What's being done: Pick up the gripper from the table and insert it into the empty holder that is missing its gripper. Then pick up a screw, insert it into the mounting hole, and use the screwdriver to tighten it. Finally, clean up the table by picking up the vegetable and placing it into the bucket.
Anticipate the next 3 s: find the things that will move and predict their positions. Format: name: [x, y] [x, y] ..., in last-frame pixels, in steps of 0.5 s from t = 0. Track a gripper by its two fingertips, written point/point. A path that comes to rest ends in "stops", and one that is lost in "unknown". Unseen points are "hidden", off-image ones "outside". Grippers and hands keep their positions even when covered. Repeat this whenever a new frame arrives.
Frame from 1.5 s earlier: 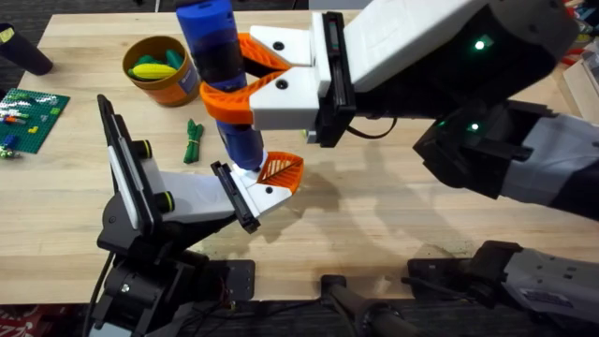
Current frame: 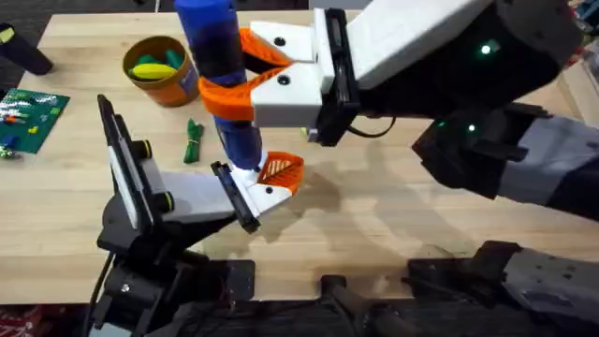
blue electric screwdriver: [223, 80] [226, 77] [230, 74] [233, 71] [233, 73] [233, 76] [233, 78]
right gripper: [200, 84]/[206, 48] [203, 81]/[209, 46] [207, 78]/[212, 44] stops

